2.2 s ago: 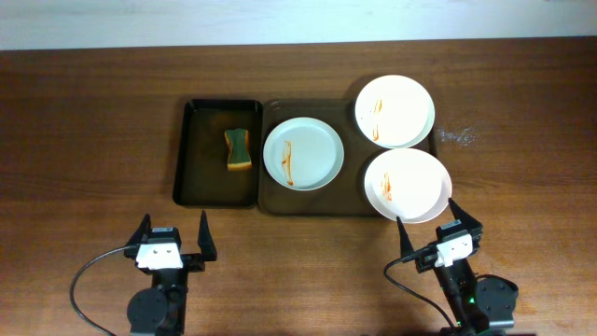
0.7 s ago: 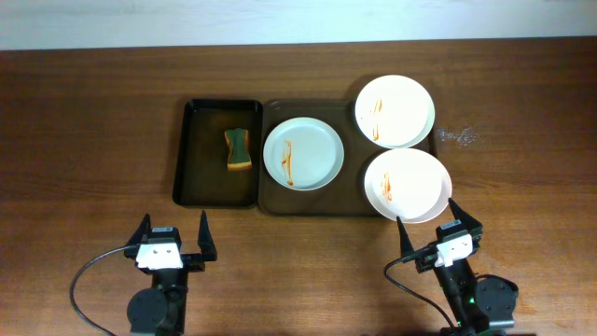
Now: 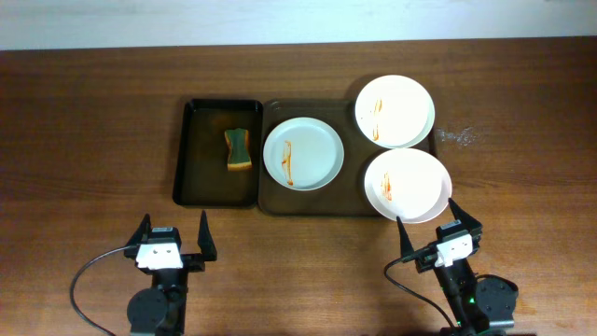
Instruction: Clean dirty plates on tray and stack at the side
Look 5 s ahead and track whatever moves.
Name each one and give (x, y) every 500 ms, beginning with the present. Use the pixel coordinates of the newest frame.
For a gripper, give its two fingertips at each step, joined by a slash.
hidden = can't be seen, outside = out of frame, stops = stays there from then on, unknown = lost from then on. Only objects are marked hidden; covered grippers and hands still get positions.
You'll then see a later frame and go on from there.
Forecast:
green and yellow sponge: (238, 149) (238, 149) (238, 149) (238, 149) (238, 149) (238, 149) (238, 149) (238, 149) (239, 149) (235, 138) (260, 137)
robot's left gripper: (150, 217)/(201, 213) (168, 204)/(219, 211) (167, 110)/(221, 119) (203, 126)/(247, 130) (192, 128)/(237, 126) (186, 128)/(231, 125) (186, 127)/(231, 124) (220, 148)/(244, 144) (239, 145)/(241, 145) (237, 134)/(237, 134) (241, 133)/(241, 133)
robot's right gripper: (399, 217)/(446, 199) (400, 214)/(448, 196) (402, 176)/(450, 149) (368, 124)/(395, 118) (336, 148)/(356, 147) (337, 152)/(345, 151) (327, 152)/(341, 151) (334, 152)/(334, 152) stops

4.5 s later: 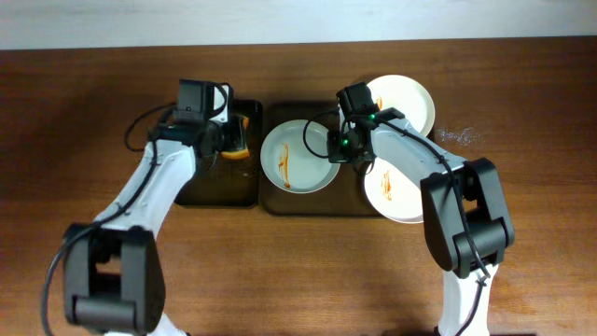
green and yellow sponge: (235, 138) (260, 137) (283, 145) (305, 163) (308, 155) (295, 149) (250, 121) (211, 111) stops
pale blue plate: (300, 156) (300, 158) (305, 159) (315, 159) (314, 157) (314, 157) (318, 155) (329, 152) (333, 114) (326, 115) (303, 158)
robot's left gripper: (237, 134)/(237, 134) (241, 133)/(241, 133) (287, 131)/(287, 131) (308, 160)/(308, 160) (298, 151)/(298, 151) (298, 154)/(298, 154) (233, 114)/(233, 114) (213, 107)/(213, 107) stops
robot's right gripper: (334, 154)/(334, 154) (332, 153)/(332, 153) (341, 163)/(341, 163) (349, 160)/(349, 160) (349, 159)/(349, 159) (349, 159)/(349, 159) (349, 163)/(349, 163) (366, 143)/(366, 143) (365, 119)/(365, 119) (356, 126)/(356, 126) (340, 164)/(340, 164)

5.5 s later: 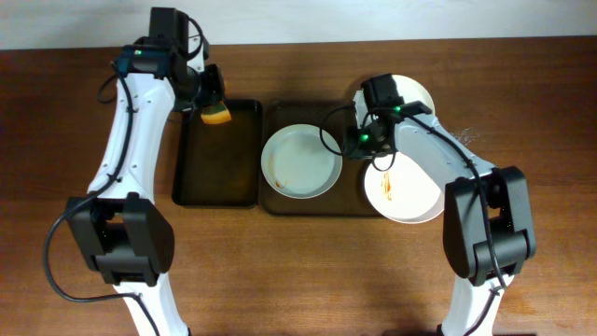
green and yellow sponge: (215, 105) (230, 104) (279, 133) (298, 146) (317, 159) (320, 158) (311, 134) (294, 108) (254, 109) (222, 110) (222, 110)
pale blue plate: (301, 161) (300, 162) (318, 154) (324, 151) (329, 148) (330, 144) (327, 145) (323, 150) (322, 152) (322, 148) (323, 130)
robot's left gripper: (219, 99)/(219, 99) (234, 97)/(234, 97) (284, 130)/(284, 130) (319, 154)/(319, 154) (320, 170)/(320, 170) (314, 156)/(314, 156) (299, 142)/(299, 142) (290, 102)/(290, 102) (243, 107)/(243, 107) (226, 105)/(226, 105) (227, 105)/(227, 105)
robot's right gripper: (341, 150)/(356, 149) (332, 155)/(333, 155) (355, 160)/(355, 160) (364, 157)/(365, 157) (366, 155)/(366, 155) (367, 155)/(368, 155) (361, 157)/(361, 157) (357, 158)/(358, 158) (341, 159)/(343, 159) (361, 135)/(361, 135) (354, 117)/(354, 117)

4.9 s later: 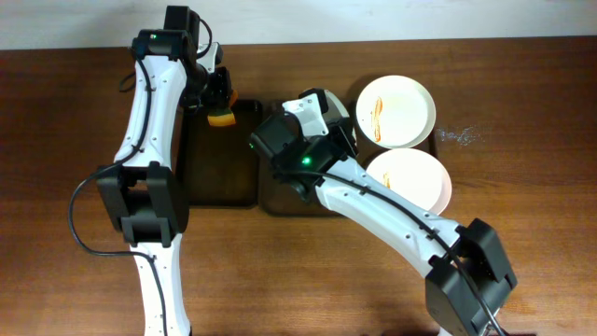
green and yellow sponge: (222, 110) (222, 110) (236, 111) (237, 111) (237, 110) (238, 109) (241, 108) (244, 107) (246, 106) (250, 106) (268, 111)
pale blue plate: (323, 124) (326, 151) (476, 121) (488, 135) (488, 142) stops
pale pink plate: (408, 186) (408, 186) (408, 186) (408, 186) (408, 186) (397, 183) (371, 178) (346, 172) (326, 169) (310, 172) (310, 173)
robot's left gripper: (227, 105)/(227, 105) (227, 105)/(227, 105) (242, 106)/(242, 106) (242, 107)/(242, 107) (242, 104)/(242, 104) (242, 104)/(242, 104) (242, 104)/(242, 104) (243, 104)/(243, 104) (251, 101)/(251, 101) (252, 100)/(252, 100) (274, 105)/(274, 105)
robot's right gripper: (350, 120)/(351, 120) (353, 129)/(353, 129) (514, 132)/(515, 132) (523, 157)/(523, 157) (501, 158)/(516, 171) (443, 192)/(448, 195) (380, 184)/(380, 184) (348, 181)/(357, 183) (360, 183)/(371, 185) (345, 169)/(345, 169) (337, 178)/(348, 178)

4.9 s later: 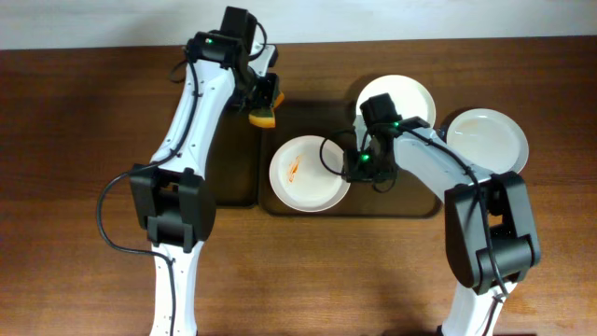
green and yellow sponge: (265, 110) (280, 116) (293, 136) (315, 152) (313, 156) (318, 161) (322, 165) (307, 157) (313, 172) (247, 99) (243, 101)
pale pink plate: (310, 174) (312, 171) (324, 163) (326, 160) (326, 159) (326, 159) (326, 159) (320, 162) (318, 163) (317, 163) (308, 174)
robot's left gripper: (270, 104)/(270, 104) (285, 112)/(285, 112) (293, 131)/(293, 131) (318, 147)/(318, 147) (312, 154)/(312, 154) (319, 158)/(319, 158) (317, 155)/(317, 155) (311, 137)/(311, 137) (318, 170)/(318, 170) (251, 94)/(251, 94) (244, 96)/(244, 96)
robot's right gripper: (340, 175)/(355, 176) (340, 171)/(340, 171) (361, 164)/(362, 164) (361, 165)/(361, 165) (360, 164)/(361, 164) (360, 164)/(360, 164) (360, 164)/(360, 164) (357, 161)/(357, 161) (352, 163)/(352, 163) (350, 163)/(354, 164) (342, 173)/(343, 173)

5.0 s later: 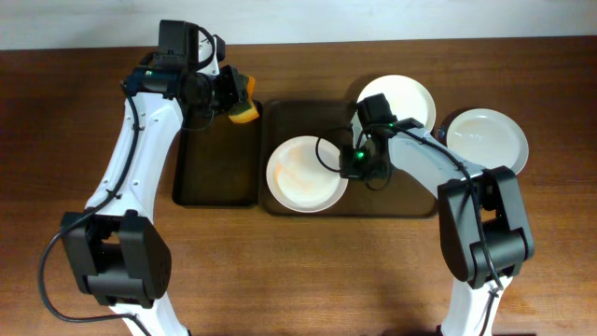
pale pink plate: (308, 174) (365, 150) (373, 127) (388, 122) (445, 114) (464, 127) (482, 140) stops
cream white plate: (396, 112) (396, 112) (396, 112) (396, 112) (396, 112) (396, 112) (396, 112) (396, 113) (368, 148) (352, 162) (352, 162)
robot's right gripper: (342, 173)/(343, 173) (405, 143)/(405, 143) (401, 130)/(401, 130) (396, 133)/(396, 133) (517, 124)/(517, 124) (530, 153)/(530, 153) (476, 104)/(498, 116) (417, 139)/(431, 144) (401, 163)/(402, 163) (373, 150)/(391, 148) (377, 153)/(387, 150)

